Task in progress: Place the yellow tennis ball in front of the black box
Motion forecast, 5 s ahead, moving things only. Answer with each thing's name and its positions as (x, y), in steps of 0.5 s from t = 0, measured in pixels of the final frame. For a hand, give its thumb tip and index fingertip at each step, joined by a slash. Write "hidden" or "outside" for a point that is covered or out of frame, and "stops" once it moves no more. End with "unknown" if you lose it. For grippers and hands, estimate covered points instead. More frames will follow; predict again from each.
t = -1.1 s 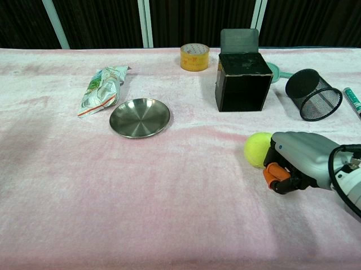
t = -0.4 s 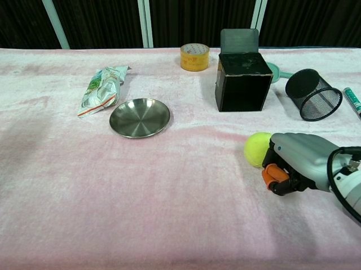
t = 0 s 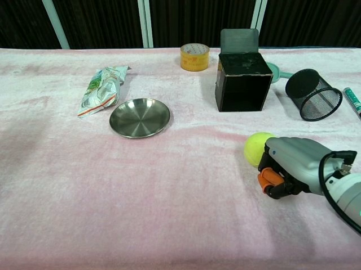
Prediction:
yellow tennis ball: (261, 150) (254, 140) (244, 126) (238, 113) (239, 103) (239, 94) (240, 92) (242, 89) hidden (244, 88) (244, 88)
right robot hand: (259, 175)/(281, 183) (243, 169)/(261, 175) (232, 154)/(246, 157) (229, 131)/(240, 133) (233, 118)/(242, 120) (235, 113)/(243, 114) (232, 108)/(240, 109) (234, 104)/(242, 105) (235, 106)/(244, 106) (243, 113)/(254, 111) (270, 126)/(273, 109)

